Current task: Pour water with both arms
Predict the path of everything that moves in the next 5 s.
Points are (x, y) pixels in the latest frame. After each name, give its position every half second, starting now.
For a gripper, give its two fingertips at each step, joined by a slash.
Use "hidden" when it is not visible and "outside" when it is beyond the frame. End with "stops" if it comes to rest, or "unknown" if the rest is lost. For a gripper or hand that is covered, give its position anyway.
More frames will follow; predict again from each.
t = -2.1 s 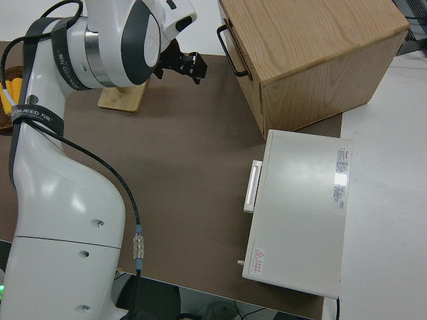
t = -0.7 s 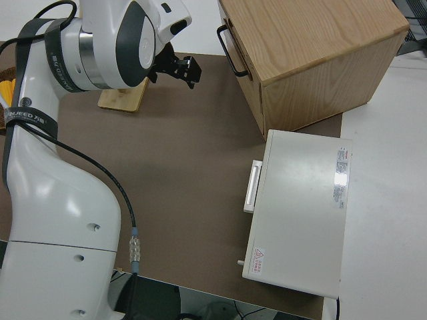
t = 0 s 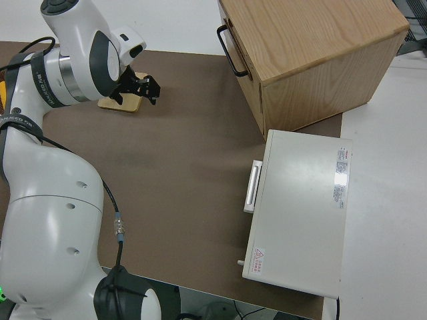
pink mug: hidden (121, 63) (121, 63) (121, 63) (121, 63) (120, 63) (121, 63) (128, 63) (140, 62) (153, 61) (164, 69)
right gripper: (154, 105)/(120, 104) (147, 97)/(117, 95) (144, 86)/(117, 85) (142, 74)/(118, 74) (137, 71)/(119, 71) (131, 68)/(119, 68) (127, 66)/(121, 66) (136, 63)/(131, 64) (148, 62)/(143, 63) (161, 61)/(156, 62) (172, 69)/(167, 69)

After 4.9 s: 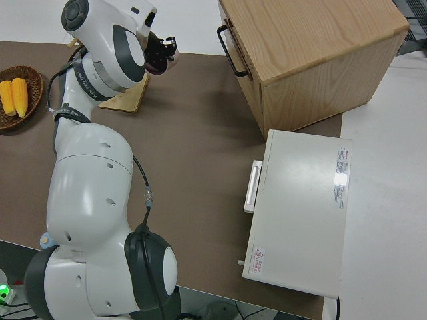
pink mug: (162, 61) (168, 91) (149, 120) (116, 137) (80, 141) (59, 145) (52, 147) stops
right gripper: (170, 61)/(165, 61) (178, 90)/(172, 90) (160, 121)/(154, 120) (126, 142)/(120, 139) (86, 150)/(81, 146) (63, 156)/(58, 152) (55, 158)/(50, 155) (55, 157)/(50, 153) (60, 146)/(48, 138) (65, 135)/(46, 122) (91, 122)/(64, 109)

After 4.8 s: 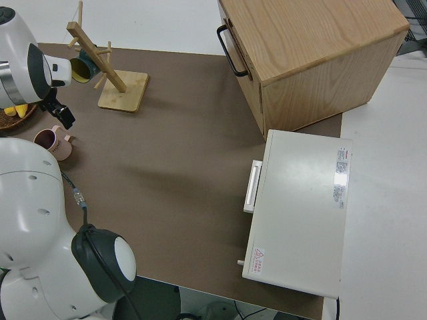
right gripper: (68, 129)/(45, 113) (124, 113)/(93, 103) (156, 108)/(121, 103) (182, 107)/(144, 105) (207, 106)/(168, 108) (208, 105)/(167, 107) (204, 104)/(164, 106) (201, 103)/(160, 105) stops
left gripper: outside outside outside outside (18, 157)/(16, 138) (20, 155)/(18, 137) (22, 154)/(20, 135) (24, 152)/(23, 133) (24, 150)/(23, 131) stops

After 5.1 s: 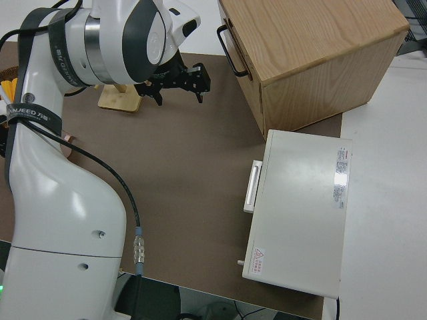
left gripper: (24, 148)/(23, 129) (24, 149)/(22, 130) (24, 150)/(22, 131) (22, 151)/(21, 132) (18, 151)/(17, 133) (14, 152)/(14, 134) (10, 145)/(8, 129) (6, 132)/(0, 119) outside outside outside

